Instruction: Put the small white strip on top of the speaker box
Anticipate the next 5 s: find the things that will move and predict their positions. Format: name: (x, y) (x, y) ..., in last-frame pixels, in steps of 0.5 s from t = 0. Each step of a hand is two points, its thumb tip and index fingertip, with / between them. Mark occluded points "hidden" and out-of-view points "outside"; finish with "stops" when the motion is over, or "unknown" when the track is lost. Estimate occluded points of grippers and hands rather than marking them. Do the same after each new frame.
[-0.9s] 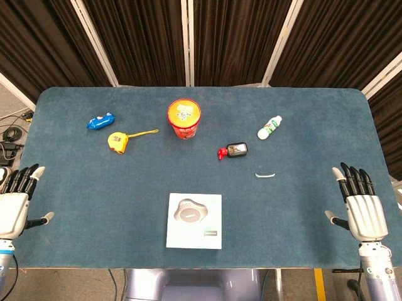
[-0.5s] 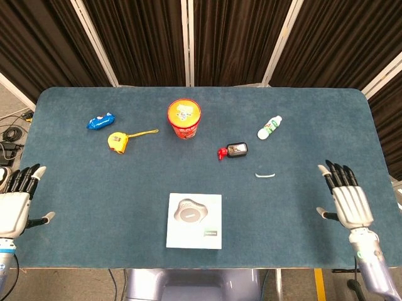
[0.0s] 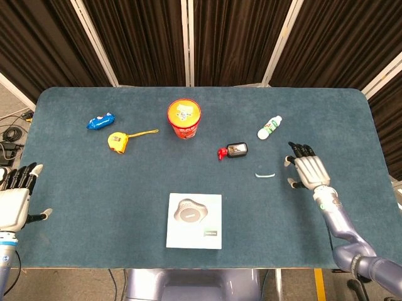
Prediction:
small white strip: (265, 176) (265, 176) (264, 175) (252, 179) (227, 198) (211, 206) (204, 209) stops
left robot hand: (51, 210)/(41, 166) (50, 208)/(41, 164) (50, 207)/(40, 163) (51, 207)/(41, 163) (51, 208)/(42, 164) (51, 208)/(43, 164) (54, 209)/(45, 164) (78, 193)/(81, 160) (133, 191)/(149, 179) (172, 210)/(190, 201) (182, 216)/(201, 206)
right robot hand: (289, 179)/(286, 164) (275, 181)/(272, 170) (272, 179)/(270, 171) (261, 179)/(257, 174) (234, 193)/(227, 188) (215, 201)/(208, 196) (223, 197)/(210, 184) (284, 186)/(271, 158) (329, 193)/(329, 155) (339, 198)/(346, 158) (341, 198)/(349, 157)

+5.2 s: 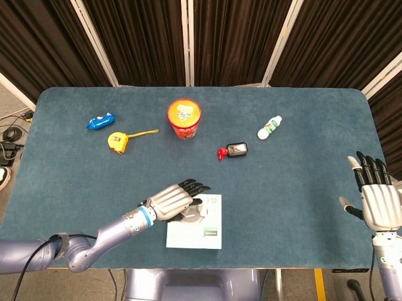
left robot hand: (185, 215)/(203, 206) (187, 219)/(203, 211) (187, 221)/(202, 213) (188, 222)/(203, 215) (191, 224)/(206, 215) (194, 225)/(208, 218) (195, 224)/(209, 217) (194, 226)/(209, 219) (191, 226)/(205, 218) stops
right robot hand: (341, 198)/(349, 157) (341, 200)/(350, 158) (342, 203)/(351, 158) (342, 203)/(353, 157) (343, 203)/(353, 157) (343, 202)/(355, 157) (344, 202)/(356, 156) stops

